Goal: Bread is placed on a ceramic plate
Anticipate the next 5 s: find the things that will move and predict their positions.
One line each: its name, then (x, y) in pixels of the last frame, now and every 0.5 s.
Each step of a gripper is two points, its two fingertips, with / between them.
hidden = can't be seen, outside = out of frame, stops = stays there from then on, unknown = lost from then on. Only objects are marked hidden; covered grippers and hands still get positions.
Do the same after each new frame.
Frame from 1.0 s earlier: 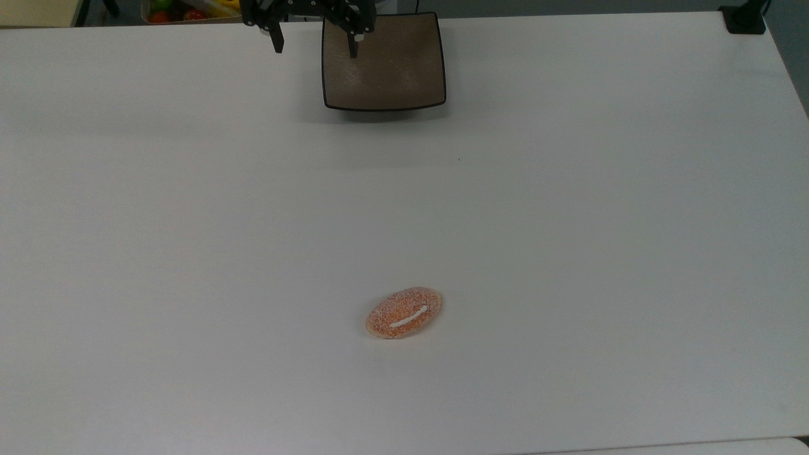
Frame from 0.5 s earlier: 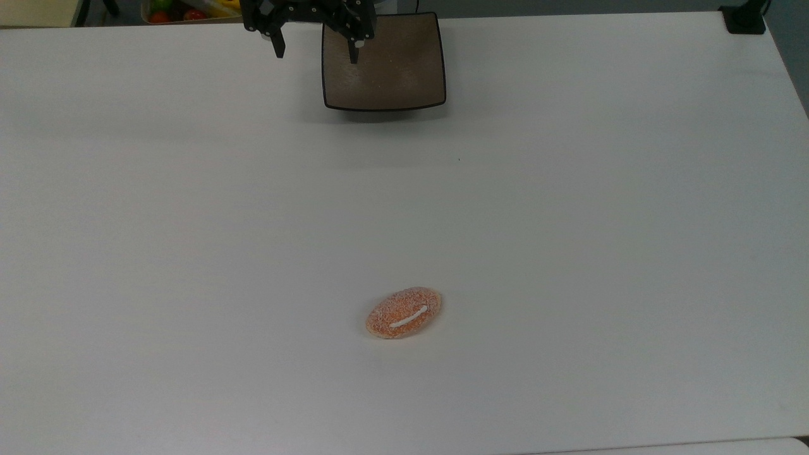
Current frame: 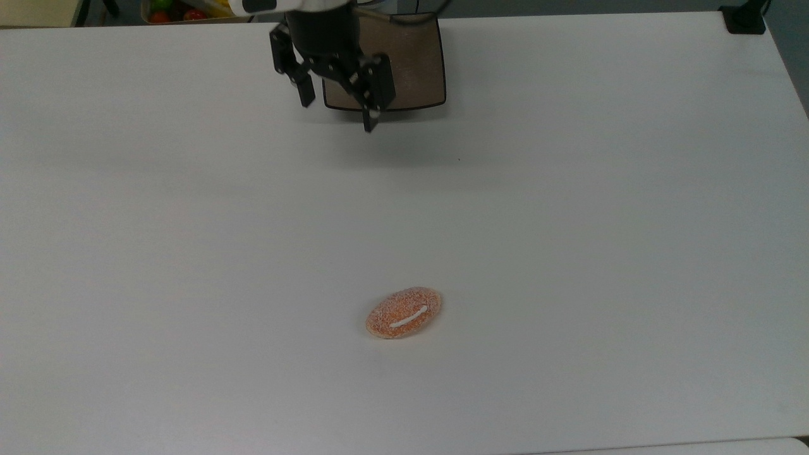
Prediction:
sesame bread roll: (404, 312) (404, 312) (404, 312) (404, 312) (404, 312) (400, 310) (399, 311) (386, 300) (360, 213) (347, 71) (357, 15)
gripper: (310, 102)/(367, 124) (349, 174)/(391, 207) (360, 227)/(397, 266) (372, 265)/(409, 302) (375, 281)/(413, 317) (379, 294)/(407, 320) (385, 301)/(402, 317) (372, 297)/(389, 312) (342, 206)/(361, 220) (328, 60)/(352, 67) (337, 4)/(361, 4)

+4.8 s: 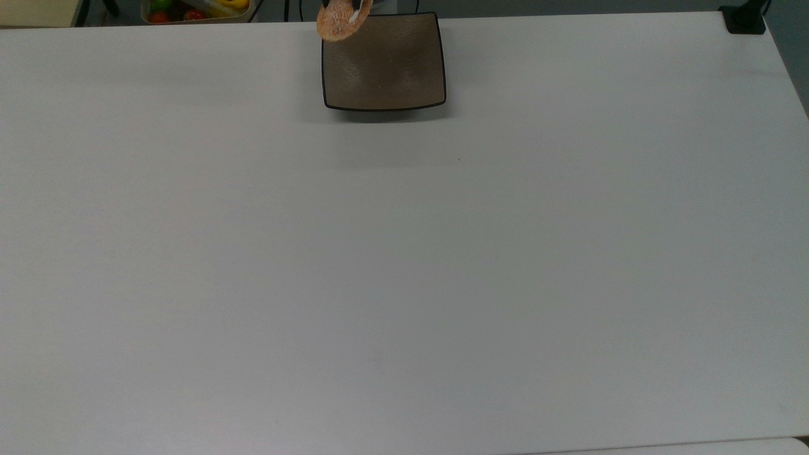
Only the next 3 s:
sesame bread roll: (345, 9) (371, 23) (393, 54) (395, 65) stops
gripper: (329, 5)/(355, 6) (356, 21)/(379, 20) (380, 57)/(404, 55) (370, 60)/(419, 55) (348, 48)/(408, 44) (290, 30)/(358, 32) (286, 47)/(354, 49)

